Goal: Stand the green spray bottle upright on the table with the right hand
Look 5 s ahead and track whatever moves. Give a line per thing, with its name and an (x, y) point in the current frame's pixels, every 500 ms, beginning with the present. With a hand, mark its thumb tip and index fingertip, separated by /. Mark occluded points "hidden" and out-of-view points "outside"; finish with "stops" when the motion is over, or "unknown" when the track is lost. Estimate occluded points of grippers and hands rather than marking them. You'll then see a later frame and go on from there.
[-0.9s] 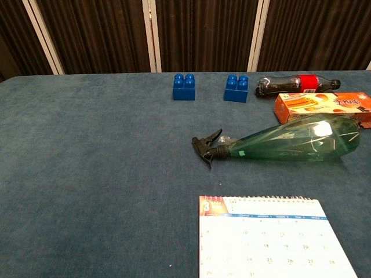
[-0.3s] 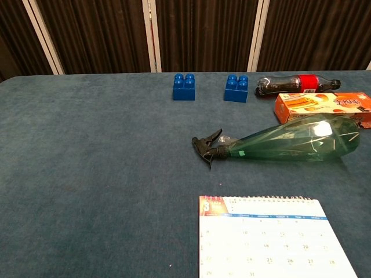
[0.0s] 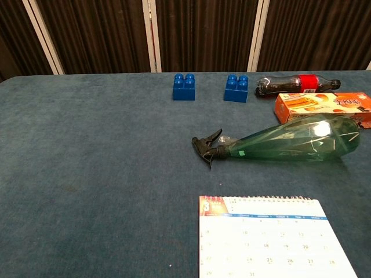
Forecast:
green spray bottle: (290, 142) (290, 142) (290, 142) (289, 140) (290, 138) (290, 127) (273, 89) (274, 67) (279, 67) (282, 72) (290, 74)
white and black robot hand: outside (316, 183)/(268, 129) (275, 170)/(230, 128) (275, 159)/(235, 125) (273, 162)/(246, 139) (277, 151)/(248, 126) (260, 117)/(241, 70) (257, 85)/(249, 29) (270, 58)/(264, 24) (293, 38)/(290, 19) (294, 60)/(296, 33)

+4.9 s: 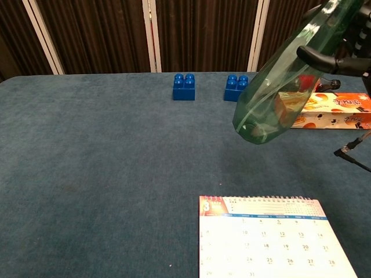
green spray bottle: (292, 69) (283, 93) (274, 109) (272, 110) (273, 109) (275, 108) (271, 107) (267, 106) stops
white and black robot hand: (299, 50)/(300, 26) (274, 98)/(277, 60) (261, 117)/(259, 83) (261, 123)/(257, 85) (263, 126)/(260, 88) (267, 127)/(264, 89) (273, 151)/(267, 99) (284, 160)/(273, 96) (302, 152)/(288, 86) (358, 140)/(343, 68) outside

